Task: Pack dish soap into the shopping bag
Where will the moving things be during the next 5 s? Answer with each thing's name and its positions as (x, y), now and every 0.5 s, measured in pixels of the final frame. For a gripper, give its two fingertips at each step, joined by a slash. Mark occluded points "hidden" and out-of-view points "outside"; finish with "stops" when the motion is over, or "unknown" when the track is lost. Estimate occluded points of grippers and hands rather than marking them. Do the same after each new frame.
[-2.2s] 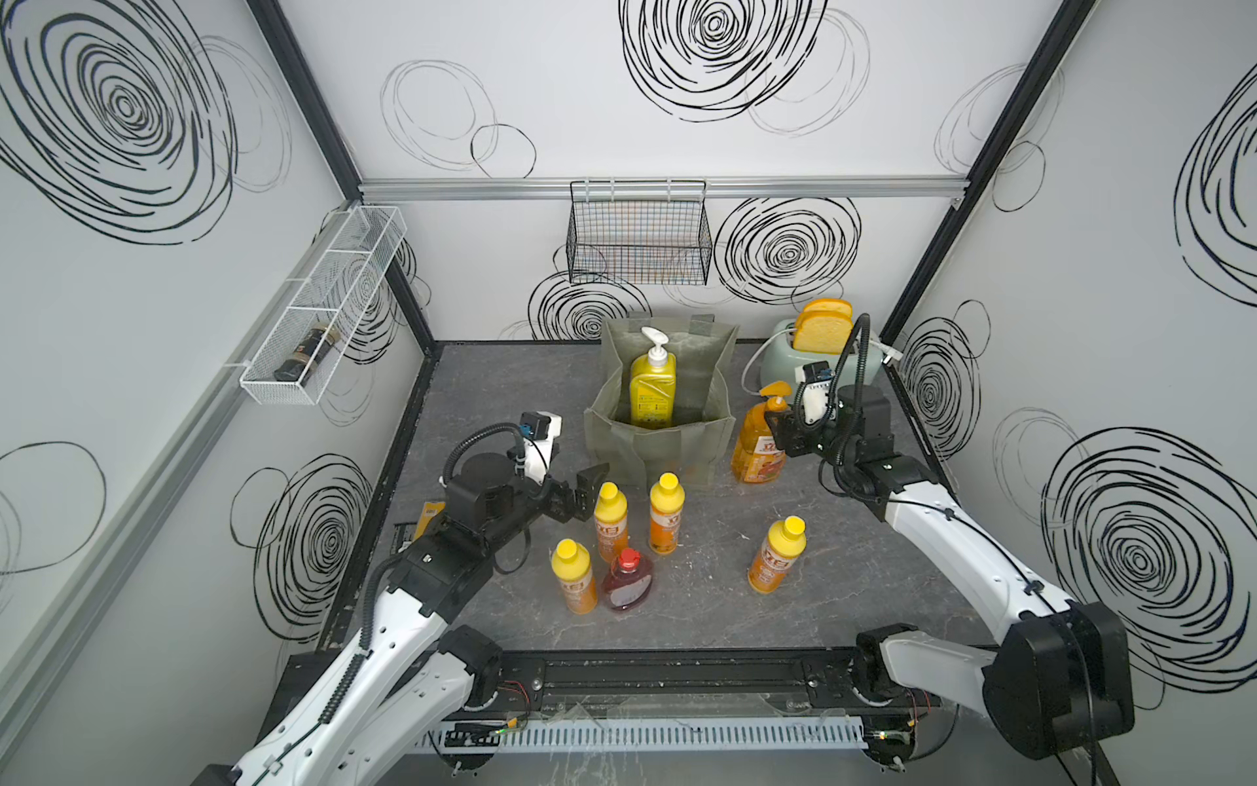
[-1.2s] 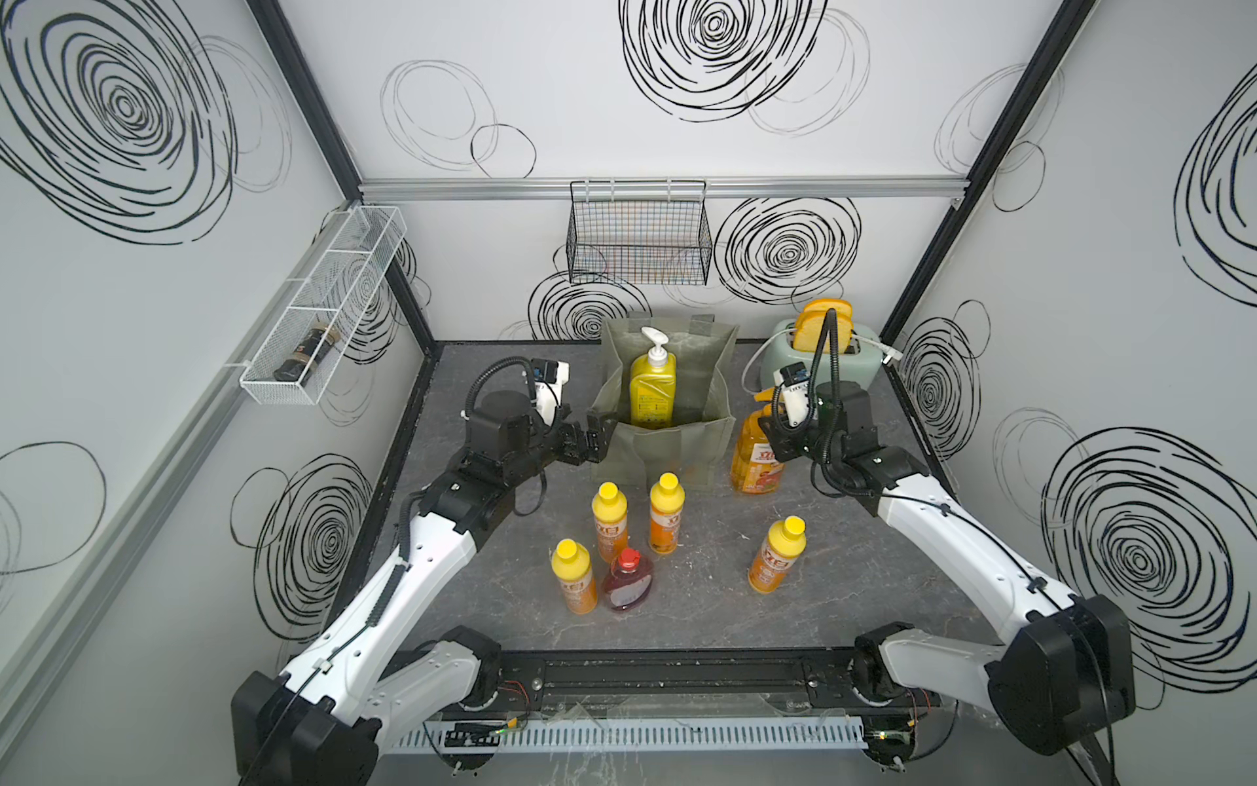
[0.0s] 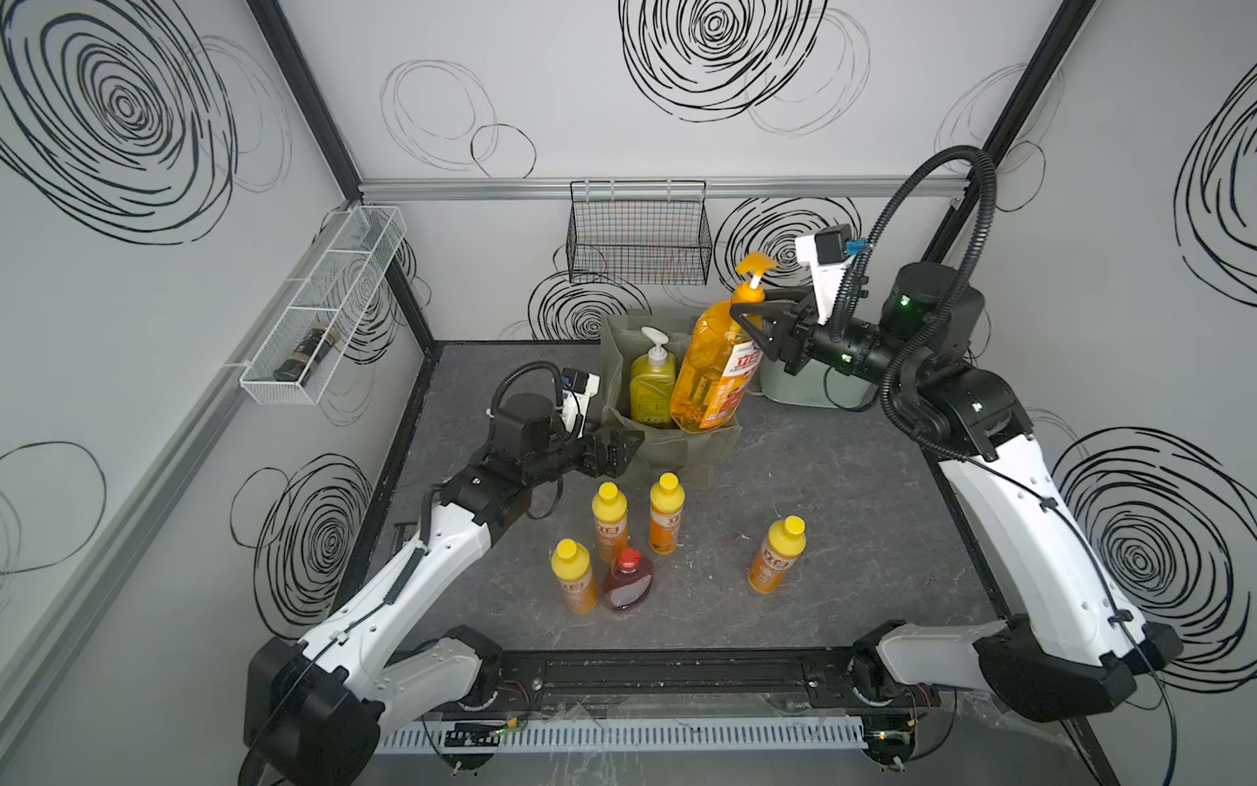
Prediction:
orange pump soap bottle: (719, 356) (687, 362) (693, 366) (699, 371) (703, 376) (703, 377) (701, 382) stops
robot's left gripper: (605, 421)/(644, 437) (605, 421)/(644, 437) (604, 423)/(643, 439) (604, 423)/(643, 440) (606, 424)/(644, 441) (606, 425)/(645, 442) (608, 426)/(646, 444) (608, 427)/(647, 444) (608, 426)/(646, 443) (592, 383)/(636, 397) (600, 356)/(645, 364)
robot's right gripper: (736, 305)/(750, 295) (693, 313)/(709, 306) (672, 328)/(690, 319) (691, 328)/(709, 320) (698, 336)/(716, 330) (701, 333)/(719, 329) (699, 342)/(716, 338) (696, 343)/(719, 338) (704, 325)/(739, 318) (768, 334)/(803, 330) (738, 376)/(767, 374)

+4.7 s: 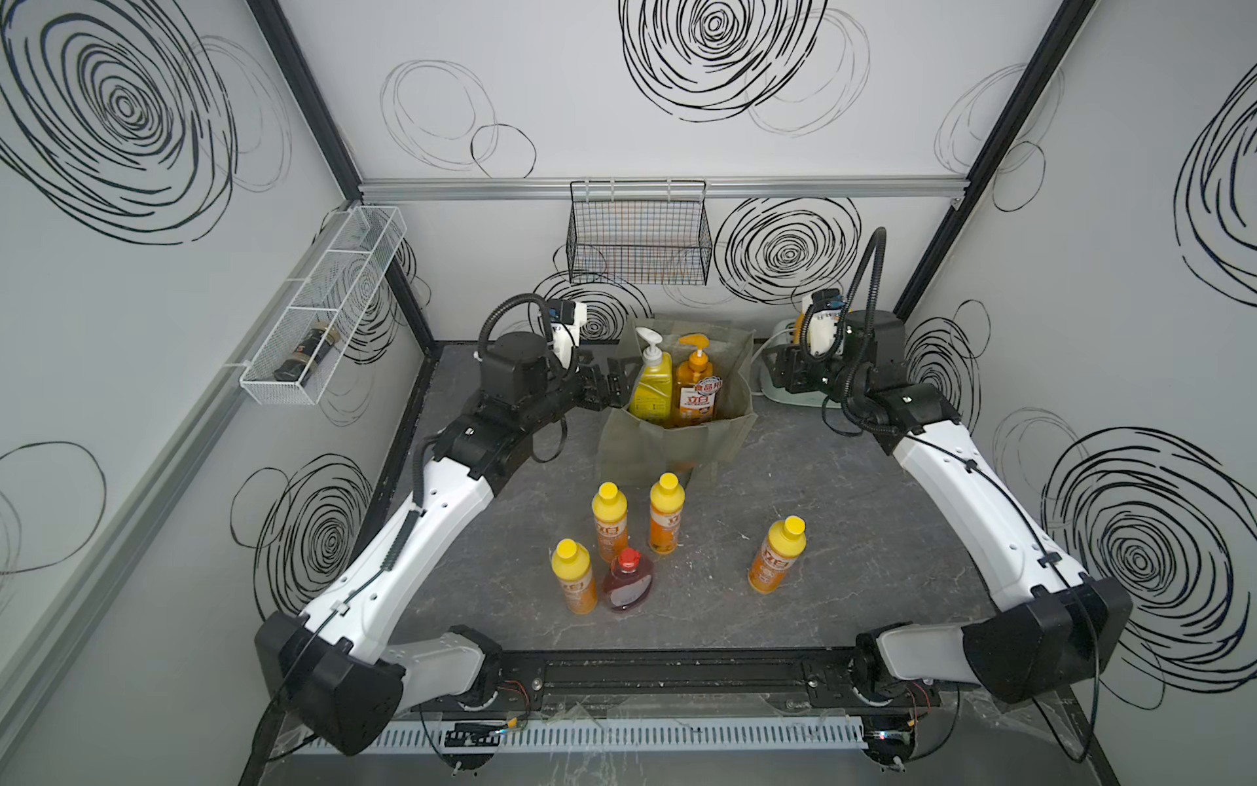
robot's left gripper: (597, 353)/(642, 363) (611, 361)/(657, 372) (627, 376)/(636, 379) (611, 380)/(612, 381) (614, 384)/(615, 384) (612, 408)/(644, 415) (622, 425)/(660, 438) stops
robot's right gripper: (762, 353)/(795, 350) (731, 377)/(755, 374) (736, 371)/(738, 371) (733, 365)/(734, 365) (726, 341)/(727, 341) (733, 367)/(744, 363) (703, 351)/(719, 343) (697, 395)/(711, 390) (694, 374)/(714, 369) (686, 372)/(709, 366) (687, 371)/(703, 366)

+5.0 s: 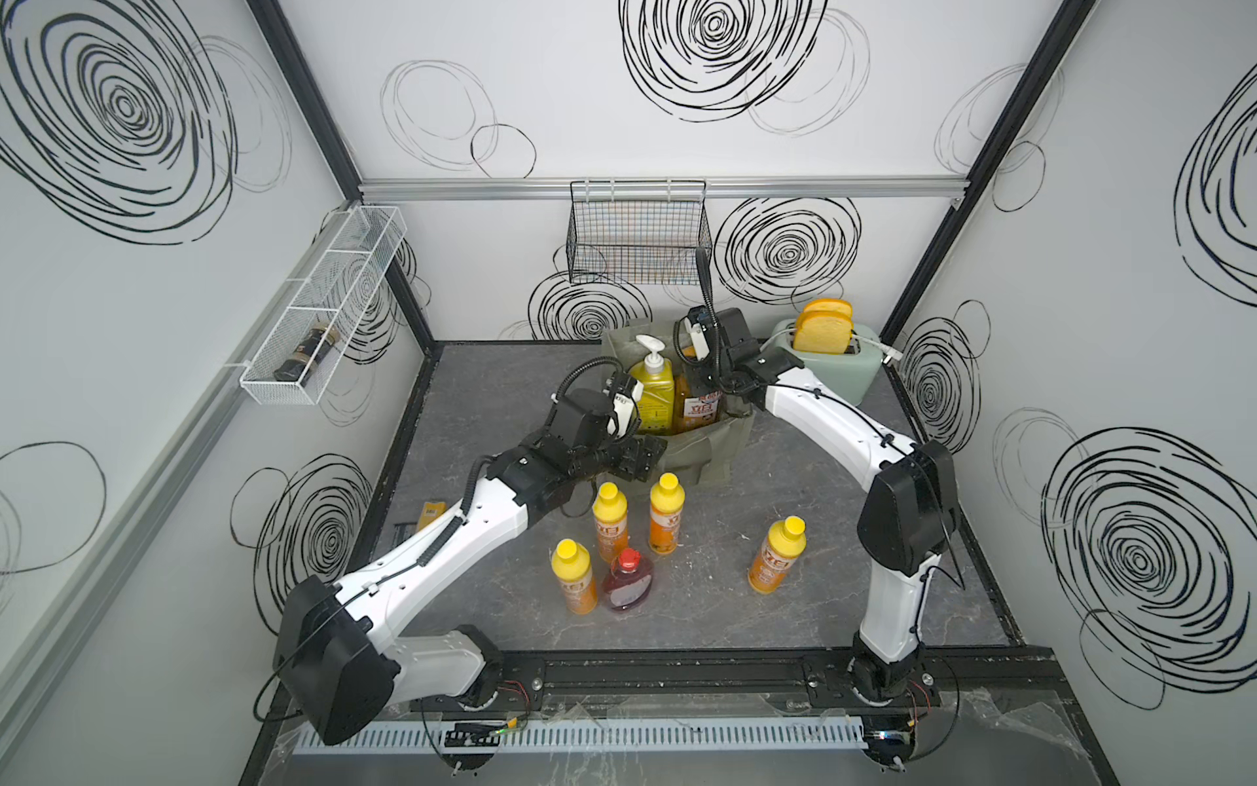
robot's left gripper: (629, 428)/(667, 444) (629, 428)/(667, 444) (630, 428)/(668, 445) (597, 397)/(643, 412) (584, 345)/(631, 351) (615, 366)/(636, 369) (622, 336)/(623, 337) (592, 355)/(633, 365) (585, 378)/(631, 388) (602, 378)/(648, 389) (602, 364)/(612, 365)
robot's right gripper: (687, 371)/(703, 366) (689, 350)/(705, 345) (688, 364)/(703, 359) (688, 342)/(721, 330) (740, 319)/(774, 311) (733, 347)/(742, 345) (762, 356)/(763, 356) (758, 346)/(772, 344) (725, 366)/(759, 358) (724, 389)/(749, 382) (764, 378)/(766, 377)

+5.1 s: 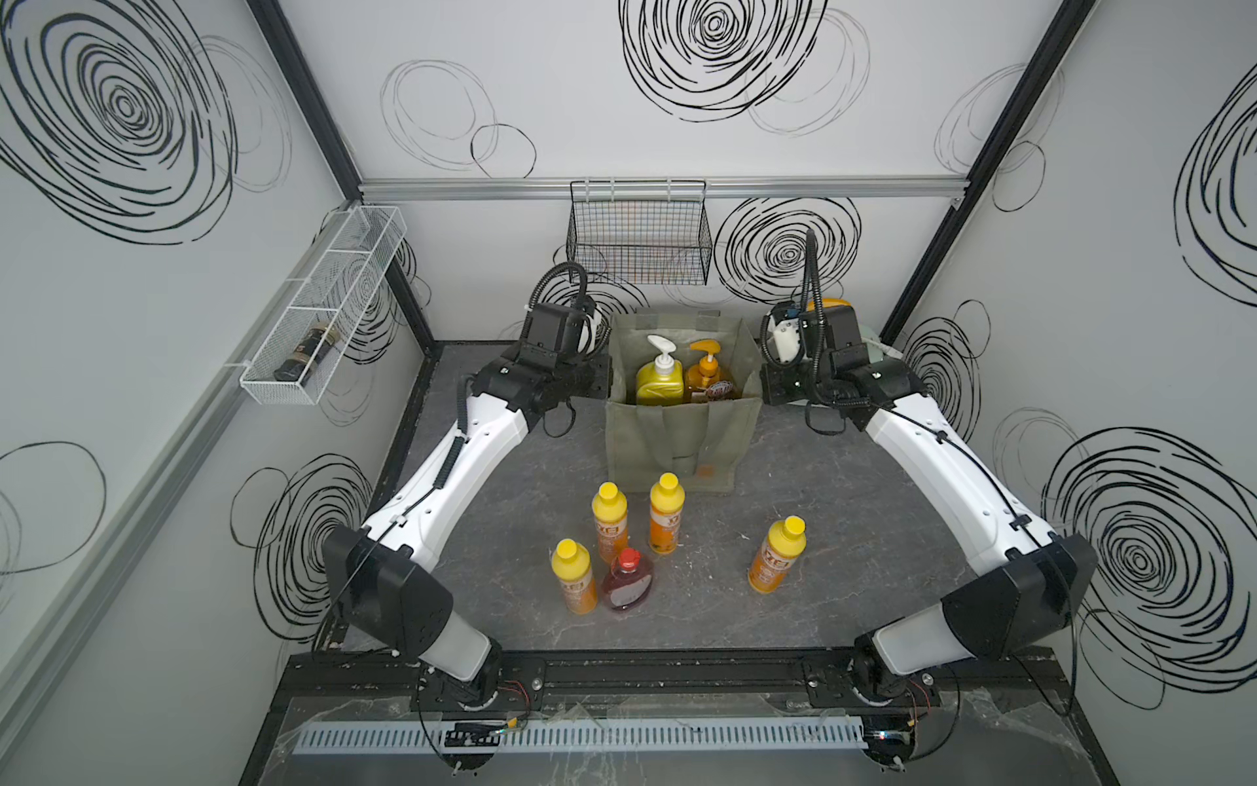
orange bottle with yellow cap: (776, 556) (776, 556) (776, 556) (776, 556) (776, 556) (776, 556) (776, 556) (777, 548) (778, 515) (761, 466) (731, 424)
robot's left gripper: (601, 365)/(611, 366) (592, 398)/(624, 402) (593, 421)/(625, 430) (589, 413)/(628, 428) (589, 409)/(633, 425) (593, 413)/(637, 430) (596, 416)/(641, 434) (597, 417)/(641, 435) (601, 420)/(644, 437) stops
robot's right gripper: (763, 374)/(765, 374) (738, 378)/(761, 371) (751, 424)/(782, 409) (773, 496)/(808, 480) (766, 532)/(804, 515) (774, 537)/(803, 526) (773, 532)/(798, 522) (778, 525)/(794, 518) (784, 477)/(801, 470) (776, 421)/(792, 411) (730, 387)/(745, 376)

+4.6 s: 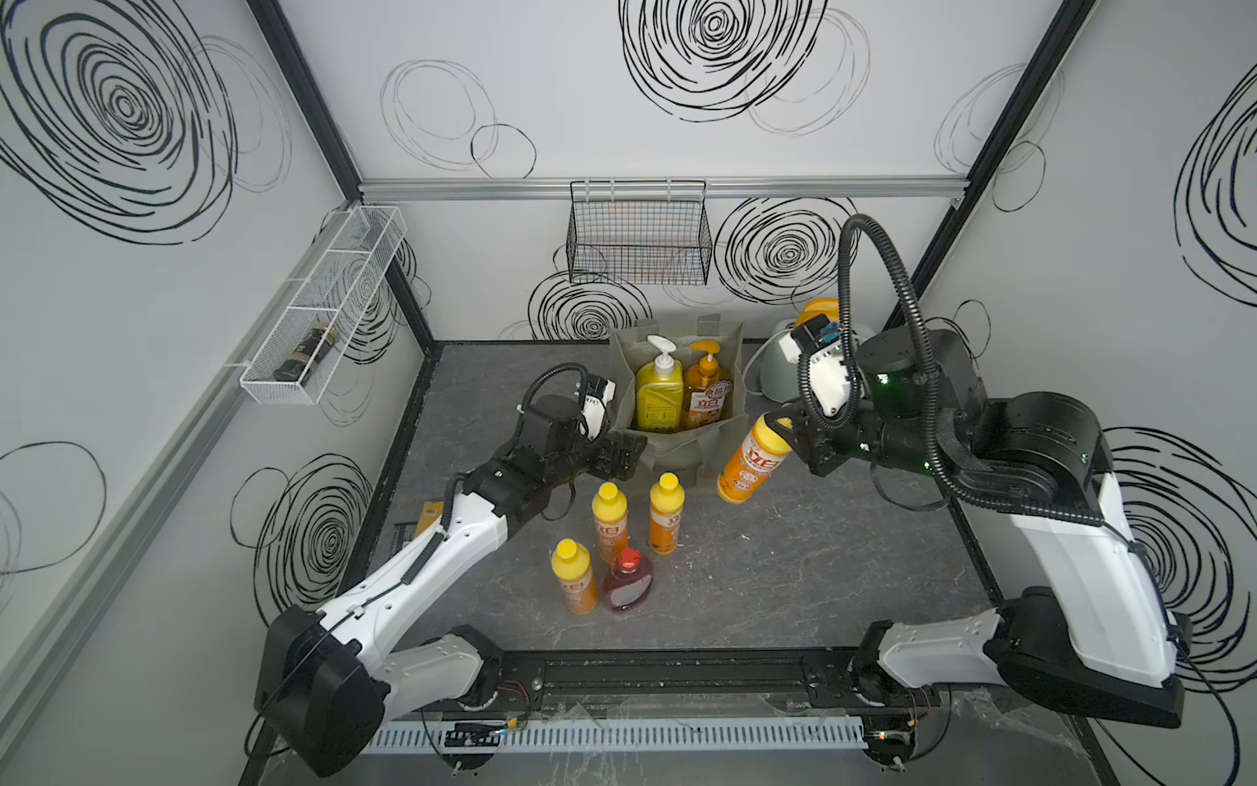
orange bottle with yellow cap: (758, 456) (724, 417) (695, 393) (676, 393) (668, 405) (668, 410) stops
robot's left gripper: (603, 422)/(645, 439) (605, 424)/(647, 441) (604, 424)/(646, 441) (601, 421)/(644, 438) (593, 416)/(637, 434) (591, 413)/(635, 432) (591, 413)/(635, 432) (591, 413)/(635, 432) (583, 409)/(628, 430) (591, 386)/(630, 400) (620, 413)/(630, 417)
robot's right gripper: (767, 417)/(784, 408) (725, 376)/(740, 365) (698, 344)/(713, 335) (675, 353)/(689, 345) (660, 366)/(673, 358) (659, 389)/(670, 382) (656, 389)/(674, 379) (660, 366)/(689, 349) (698, 415)/(721, 394) (709, 452)/(733, 430) (735, 405)/(764, 392)

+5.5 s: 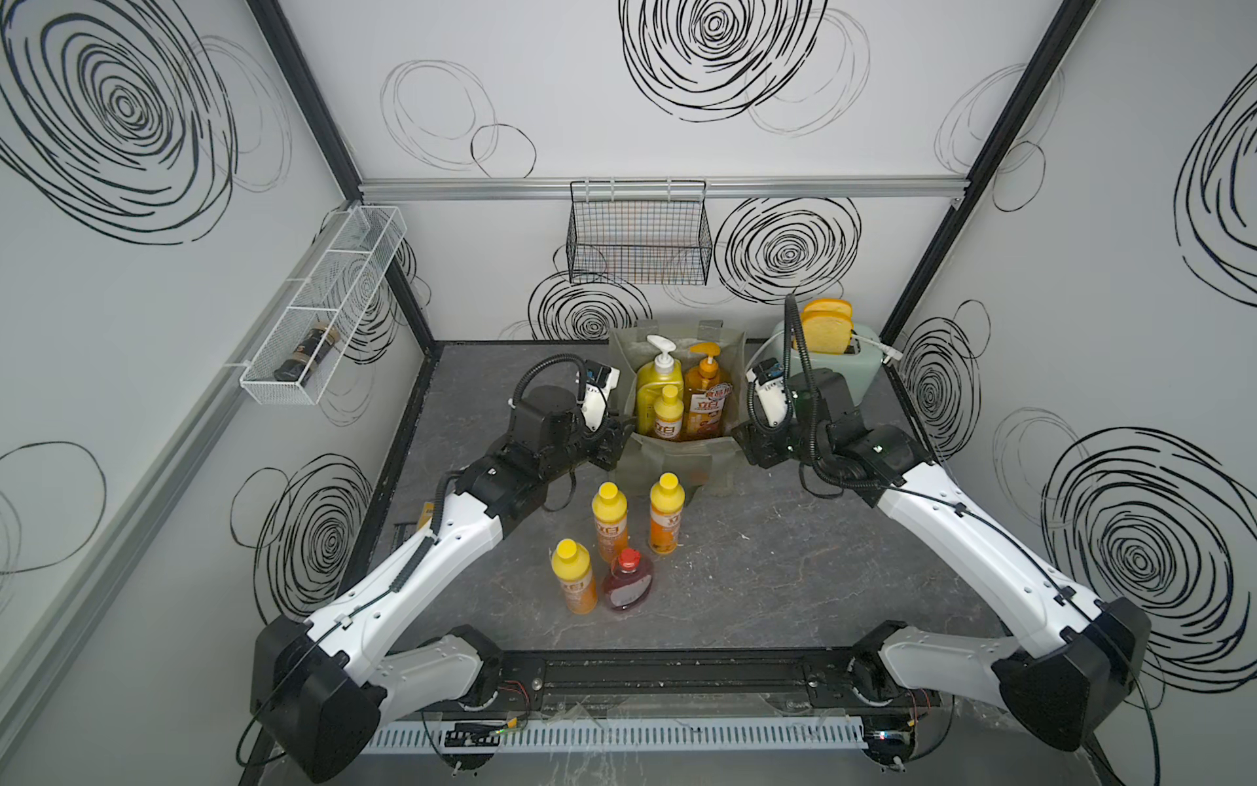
orange bottle with yellow cap: (666, 515) (666, 515) (666, 515) (666, 515) (666, 515) (666, 515) (668, 515) (698, 525) (706, 486) (711, 436) (719, 401)
robot's left gripper: (622, 412)/(638, 420) (628, 416)/(643, 424) (632, 417)/(646, 425) (633, 418)/(647, 426) (633, 418)/(647, 426) (633, 418)/(647, 426) (634, 418)/(647, 426) (635, 418)/(649, 427) (641, 422)/(655, 431) stops
robot's right gripper: (734, 433)/(763, 421) (711, 441)/(738, 425) (674, 497)/(696, 467) (659, 505)/(683, 477) (657, 490)/(674, 472) (659, 493)/(675, 476) (662, 490)/(673, 479) (700, 505)/(711, 492) (720, 456)/(732, 441) (724, 406)/(738, 391) (735, 352)/(750, 342)

